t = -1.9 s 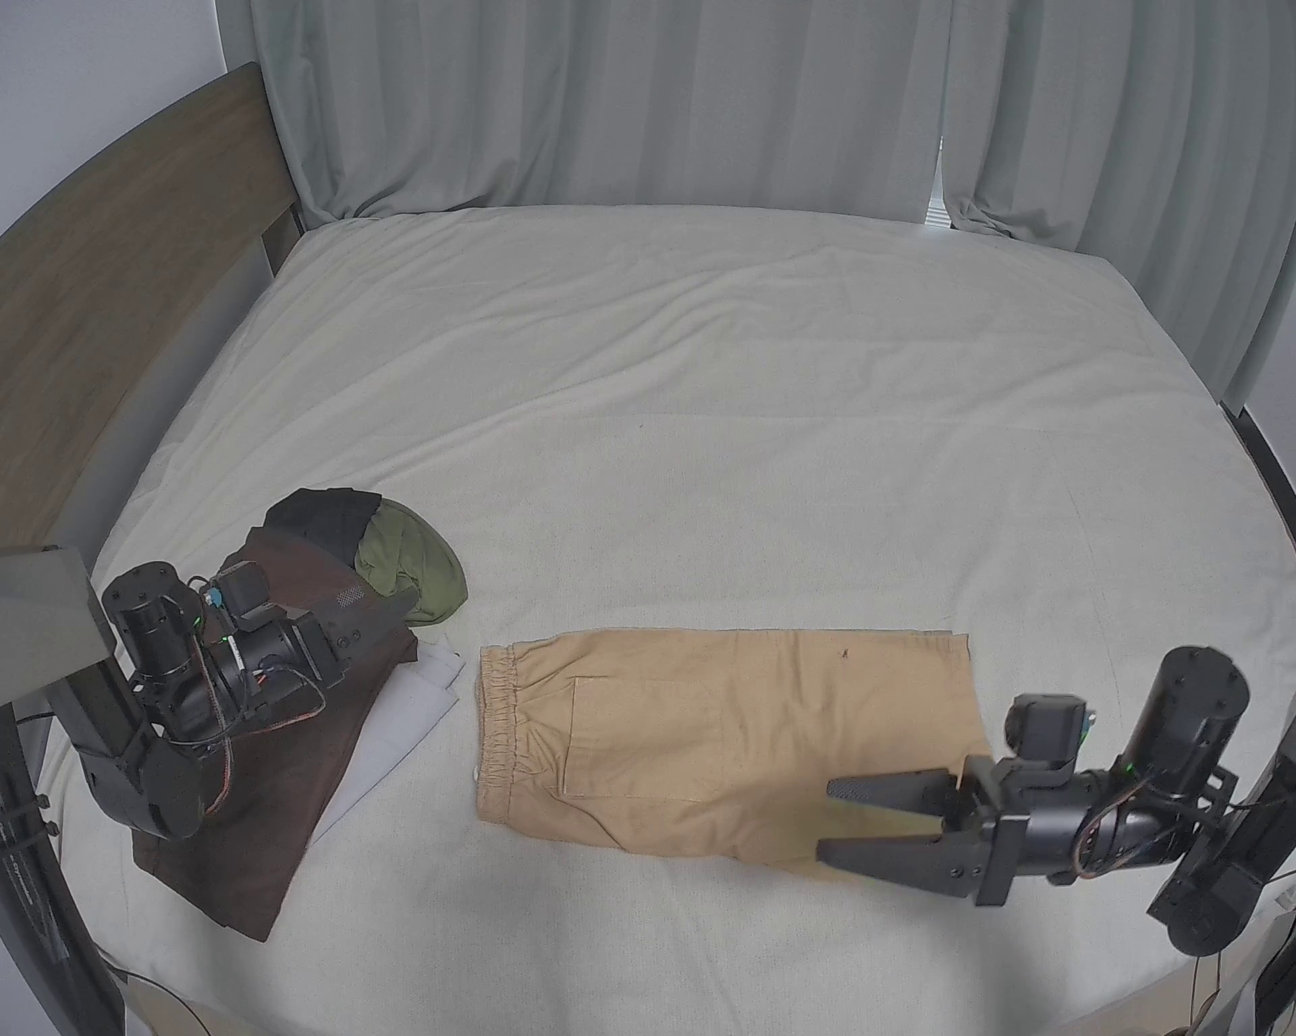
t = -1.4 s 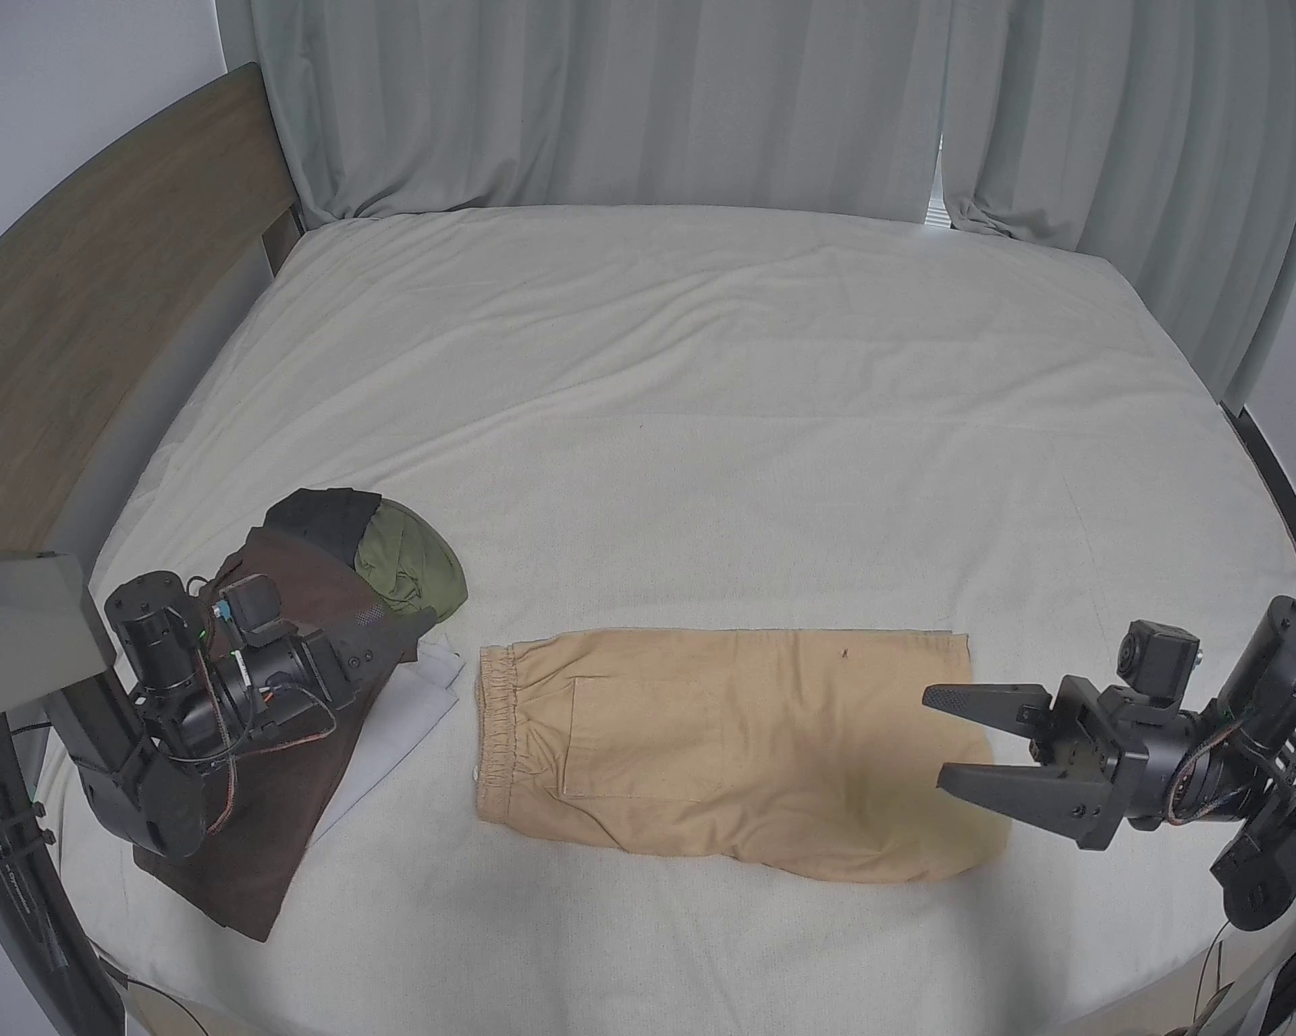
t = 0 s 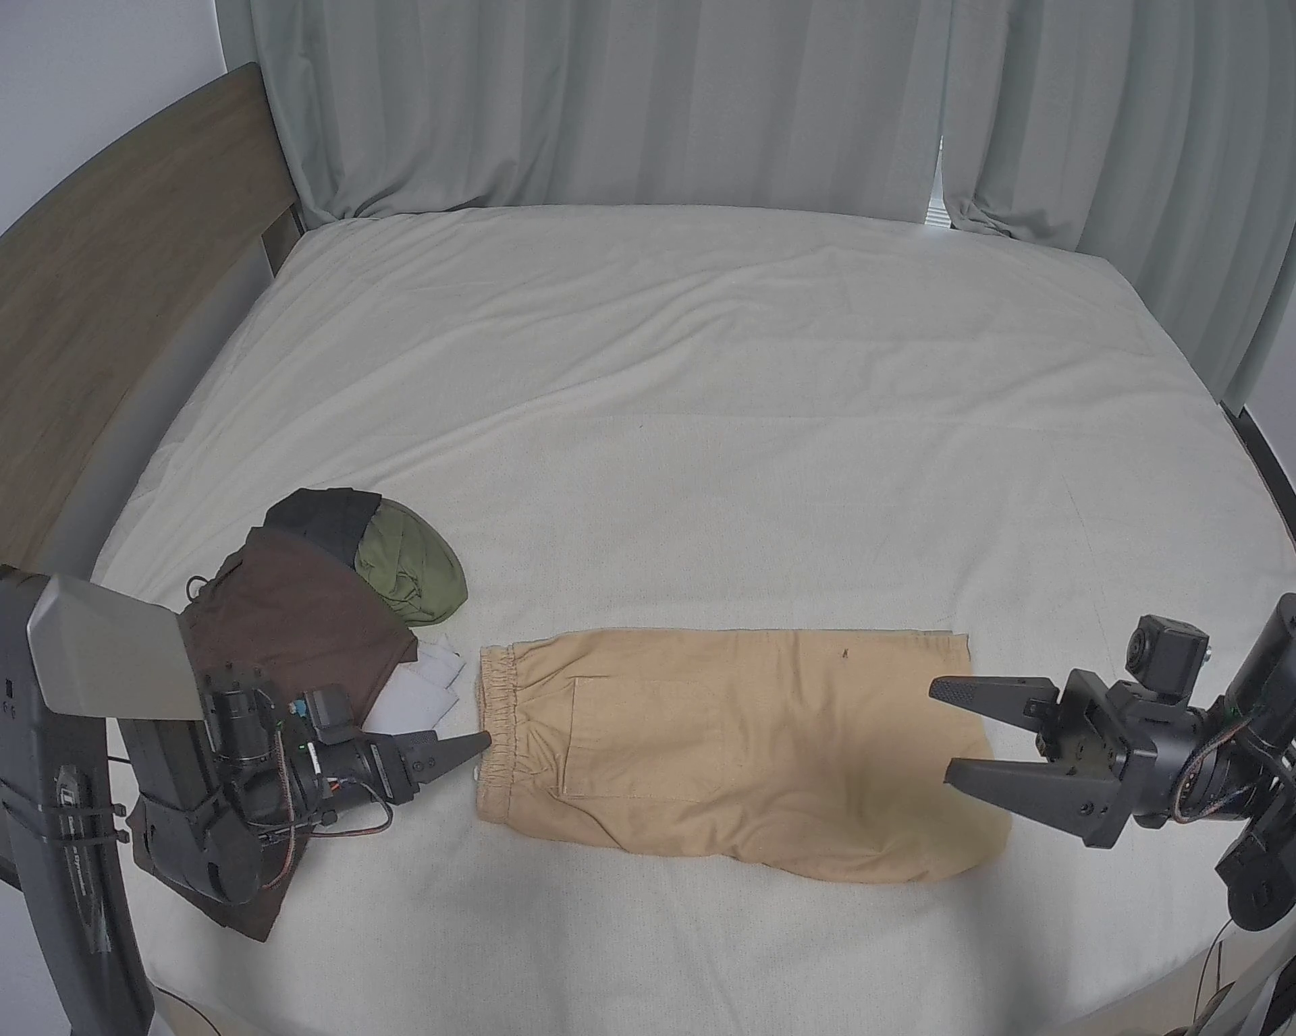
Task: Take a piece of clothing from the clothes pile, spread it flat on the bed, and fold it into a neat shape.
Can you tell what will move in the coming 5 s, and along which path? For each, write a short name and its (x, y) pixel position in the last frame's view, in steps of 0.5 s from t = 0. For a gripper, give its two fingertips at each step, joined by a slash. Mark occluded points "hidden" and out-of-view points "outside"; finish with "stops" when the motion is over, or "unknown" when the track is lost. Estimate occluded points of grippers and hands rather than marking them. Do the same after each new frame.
tan shorts: (745, 747) (745, 747) (745, 747) (745, 747) (744, 748) (743, 748) (728, 753) (704, 761) (669, 765) (645, 764) (626, 763)
robot's left gripper: (433, 731)/(484, 736) (459, 770)/(511, 776) (487, 807)/(543, 816) (511, 793)/(566, 798) (519, 756)/(575, 758) (527, 757)/(564, 756) (534, 755)/(543, 755) (496, 763)/(505, 763) (442, 748)/(450, 748) (418, 739)/(426, 739) (401, 732)/(409, 733)
robot's right gripper: (954, 763)/(939, 681) (953, 766)/(939, 685) (950, 771)/(937, 685) (948, 777)/(936, 688) (949, 783)/(936, 693) (947, 787)/(934, 696) (945, 793)/(933, 702) (934, 802)/(927, 707) (919, 814)/(919, 721) stops

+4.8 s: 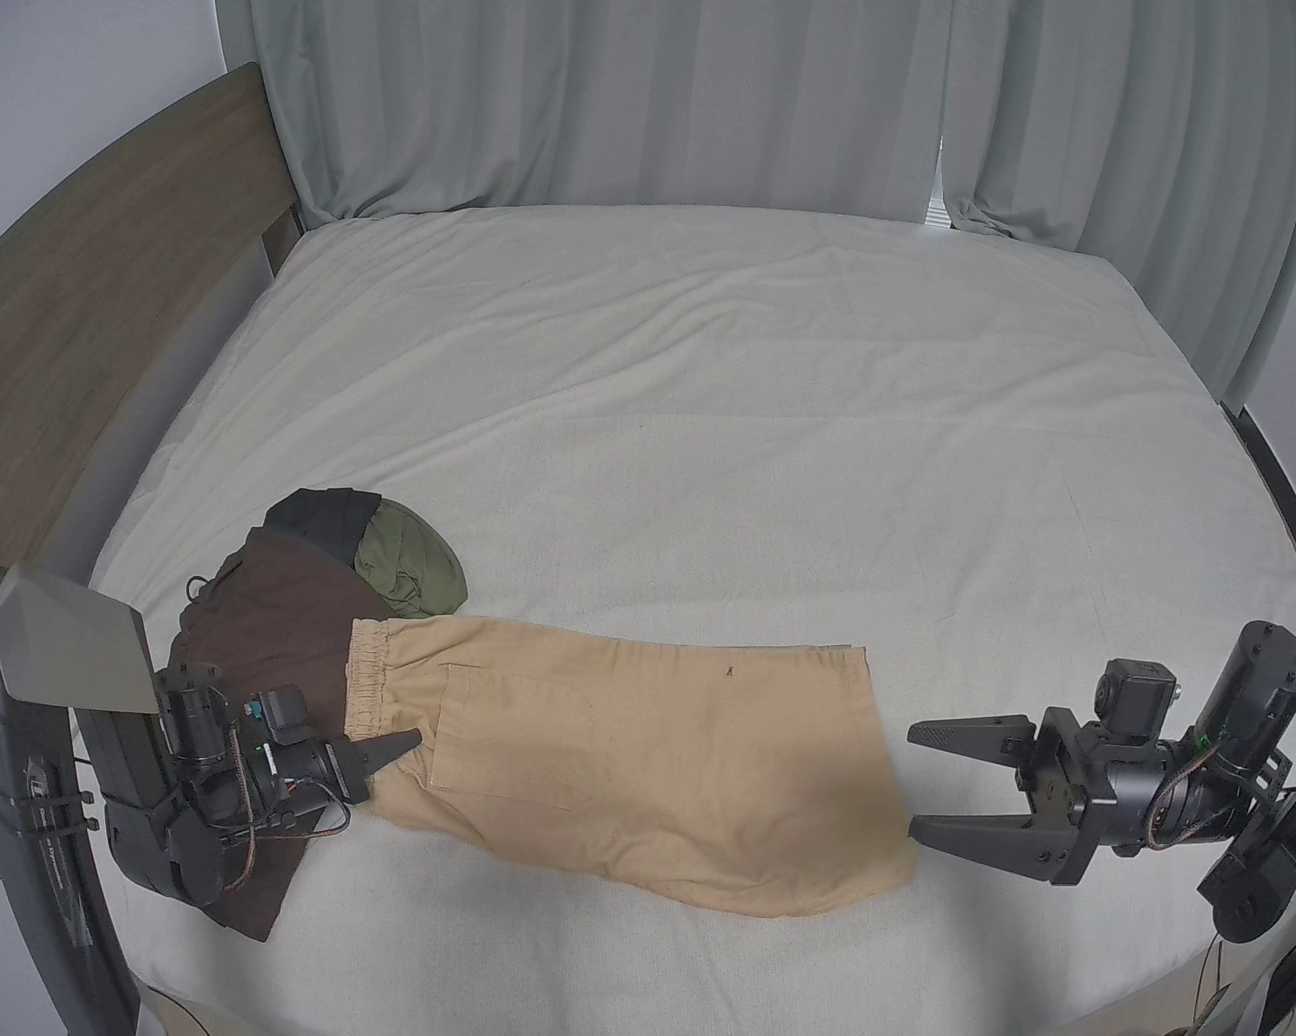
tan shorts: (632, 763) (621, 763) (627, 762) (651, 759) (682, 757) (713, 755) (731, 762) (745, 771) (749, 777) stops
robot's left gripper: (406, 732)/(414, 732) (392, 732)/(400, 733) (410, 726)/(418, 728) (474, 709)/(484, 712) (543, 704)/(554, 708) (619, 692)/(630, 696) (680, 710)/(692, 713) (735, 742)/(747, 745) (764, 764)/(775, 767) (732, 750)/(802, 767) (685, 719)/(756, 734)
robot's right gripper: (916, 819)/(916, 727) (913, 821)/(914, 730) (912, 821)/(914, 730) (914, 818)/(915, 728) (918, 813)/(919, 724) (932, 776)/(936, 696) (970, 705)/(982, 652) (972, 687)/(987, 639) stops

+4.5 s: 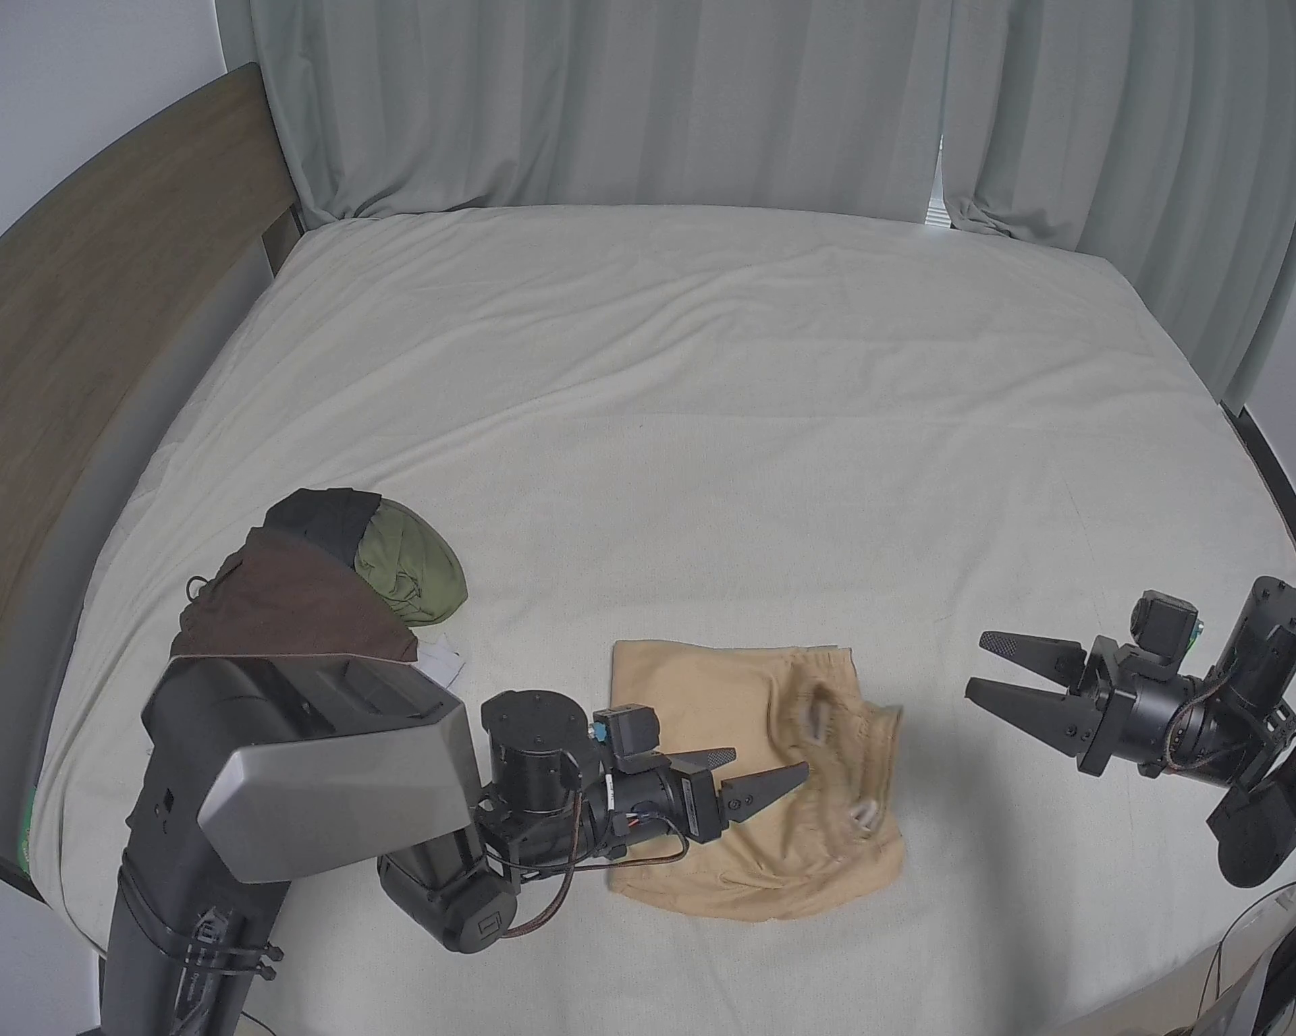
robot's left gripper: (732, 750)/(802, 767) (685, 719)/(756, 734) (548, 610)/(620, 625) (412, 547)/(472, 559) (331, 580)/(399, 636) (319, 636)/(390, 712) (328, 662)/(399, 742) (330, 670)/(401, 752) stops
robot's right gripper: (974, 680)/(988, 633) (969, 687)/(984, 639) (952, 710)/(966, 655) (950, 717)/(964, 662) (927, 751)/(946, 689) (878, 788)/(924, 745) (863, 817)/(914, 788) (849, 831)/(899, 820) (826, 852)/(877, 844) (795, 855)/(846, 852) (813, 857)/(830, 855)

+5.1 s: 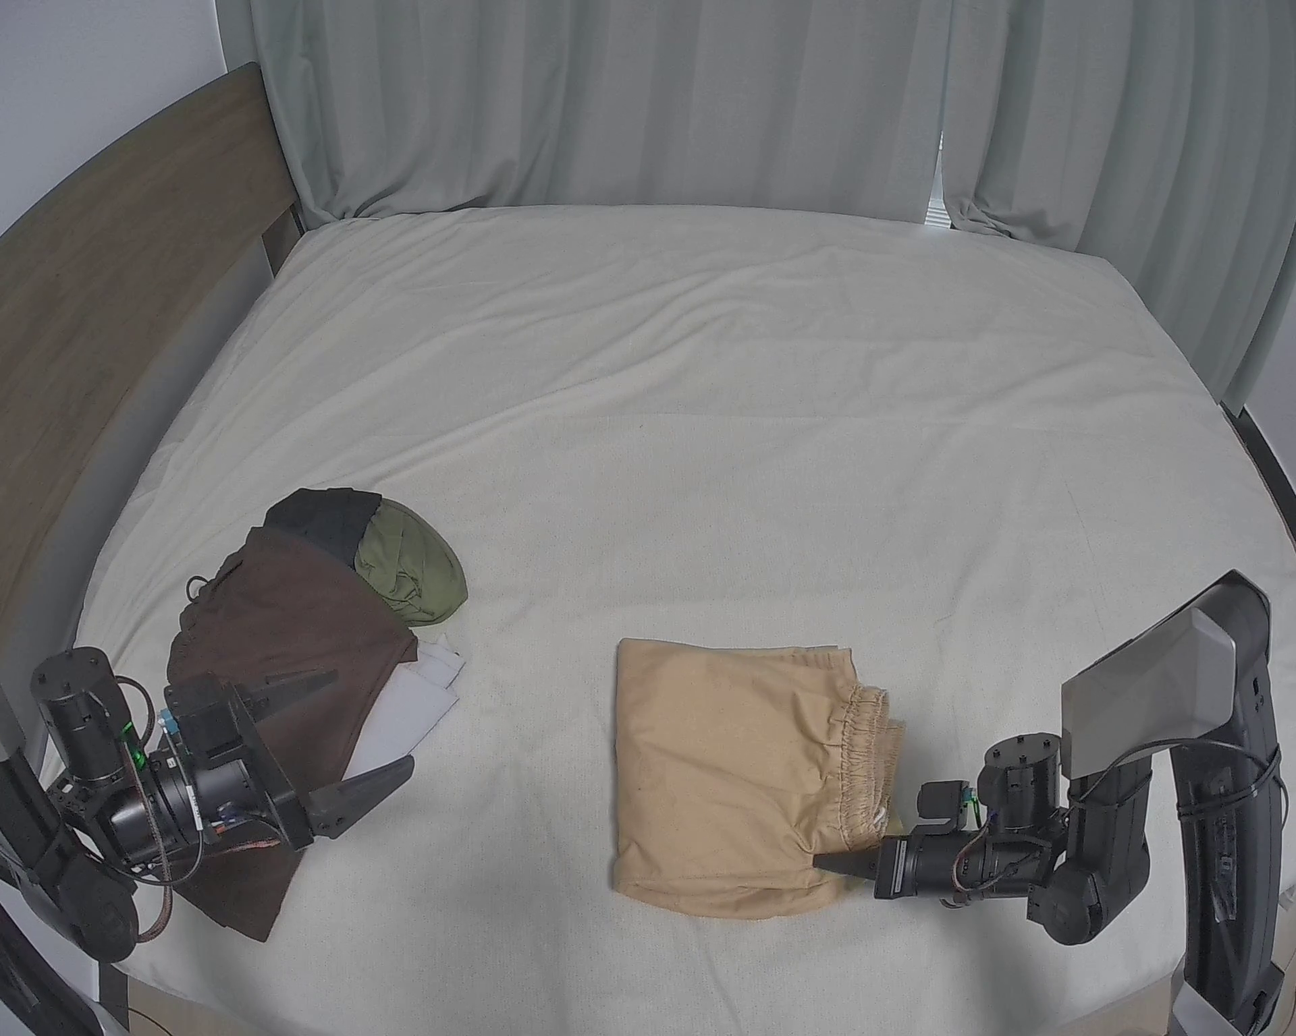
tan shorts: (755, 775) (751, 773) (744, 766) (735, 757) (728, 701) (721, 591) (713, 527) (714, 480) (723, 439) (733, 419) (722, 419)
robot's left gripper: (336, 672)/(407, 759) (337, 670)/(407, 760) (341, 665)/(408, 761) (343, 671)/(409, 770) (344, 673)/(410, 772) (345, 675)/(411, 774) (350, 682)/(415, 782) (351, 685)/(417, 785) (354, 687)/(419, 787) (364, 694)/(428, 796) (366, 702)/(430, 804)
robot's right gripper: (818, 856)/(825, 856) (814, 850)/(821, 849) (806, 821)/(813, 819) (802, 754)/(806, 752) (800, 666)/(803, 665) (785, 538)/(787, 540) (761, 474)/(764, 477) (757, 415)/(760, 419) (758, 372)/(761, 377) (774, 353)/(778, 358) (756, 358)/(760, 363)

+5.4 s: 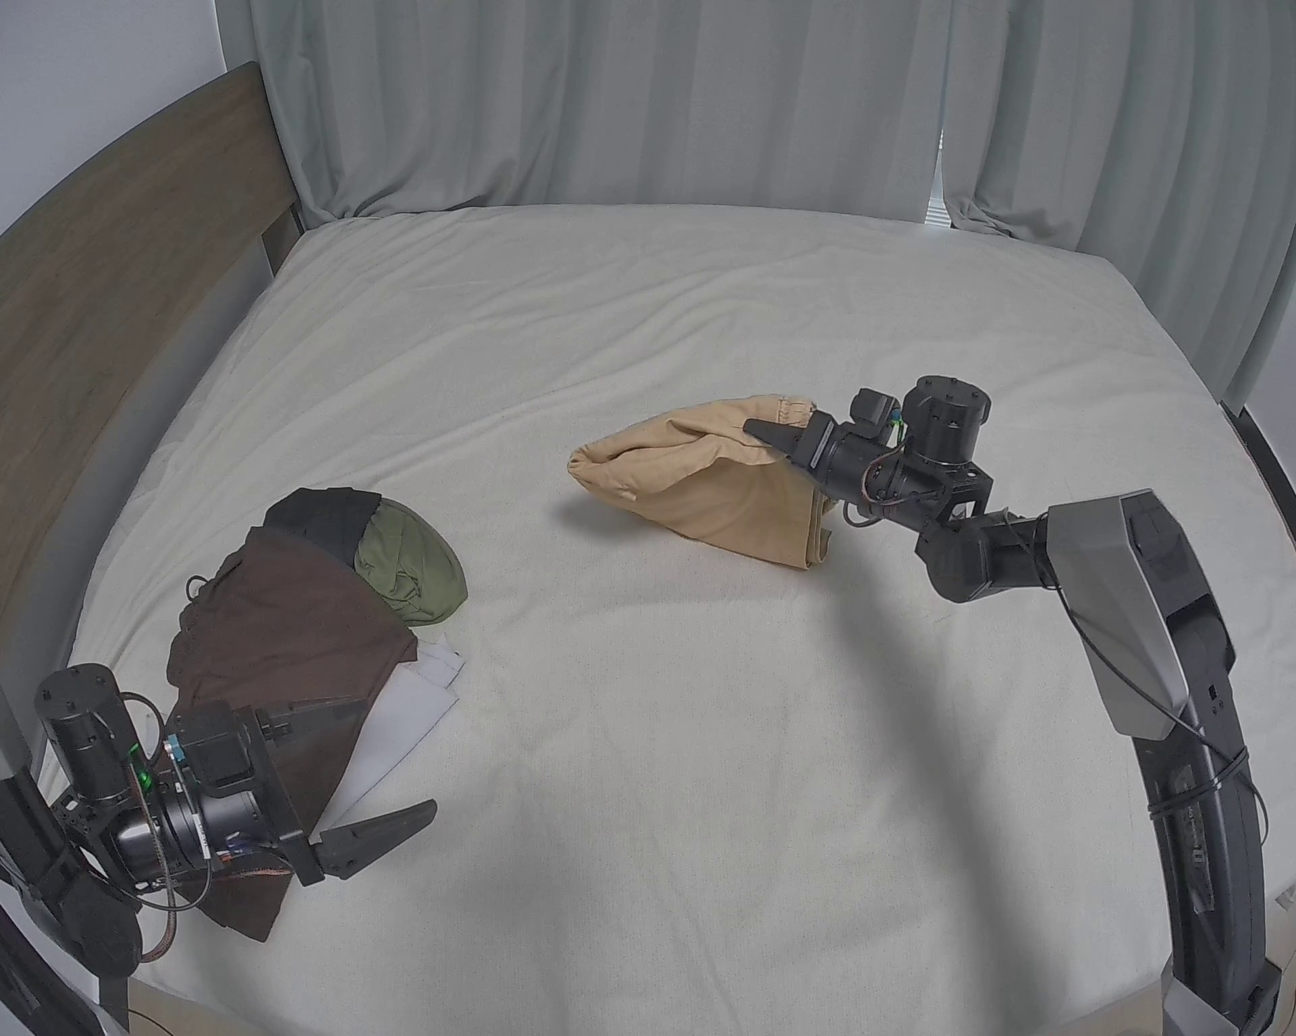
tan shorts: (711, 476) (691, 518) (690, 540) (689, 562) (688, 567) (687, 568) (687, 570) stops
robot's left gripper: (365, 702)/(429, 804) (364, 700)/(428, 803) (364, 698)/(428, 802) (367, 699)/(431, 804) (367, 695)/(431, 800) (364, 688)/(429, 795) (366, 689)/(431, 796) (368, 694)/(433, 800) (379, 699)/(437, 811) (412, 719)/(465, 844) (435, 757)/(469, 928)
robot's right gripper: (750, 422)/(755, 426) (720, 484)/(726, 488) (705, 577)/(711, 579) (699, 612)/(720, 619) (694, 679)/(744, 689) (678, 654)/(722, 657) (709, 535)/(744, 554) (713, 610)/(751, 623) (726, 585)/(765, 593) (876, 595)/(944, 568) (1118, 534)/(1186, 509)

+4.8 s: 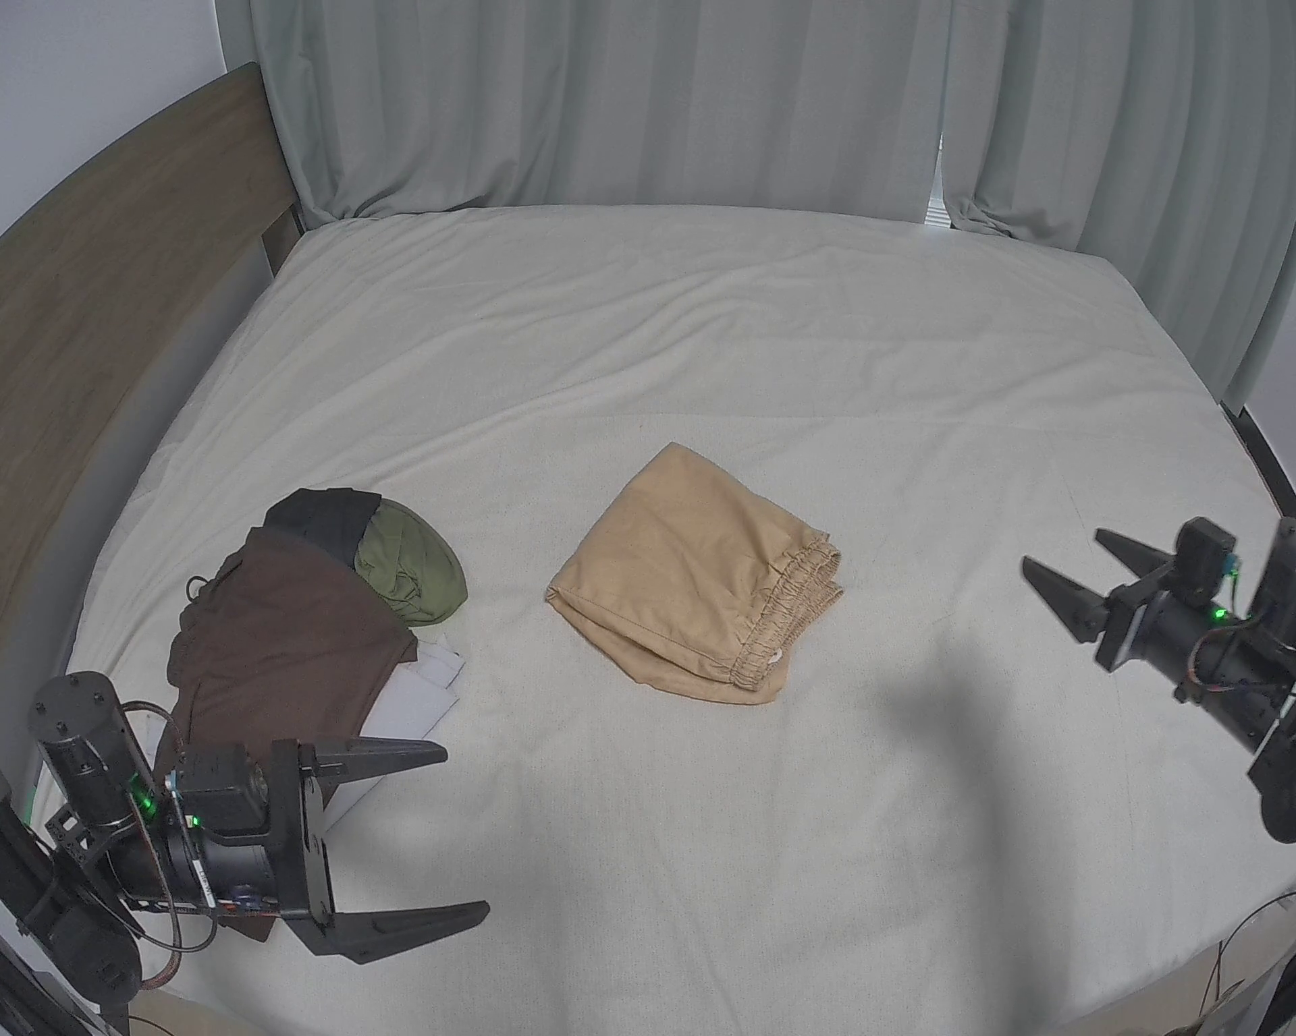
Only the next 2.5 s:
robot's left gripper: (440, 752)/(481, 901) (381, 775)/(419, 959) (264, 886)/outside (181, 941)/outside (51, 847)/(151, 918) (58, 866)/(150, 920)
robot's right gripper: (1022, 560)/(1094, 533) (1223, 566)/(1280, 530) (1275, 744)/outside (1235, 845)/outside (1220, 866)/(1287, 819) (1223, 864)/(1290, 817)

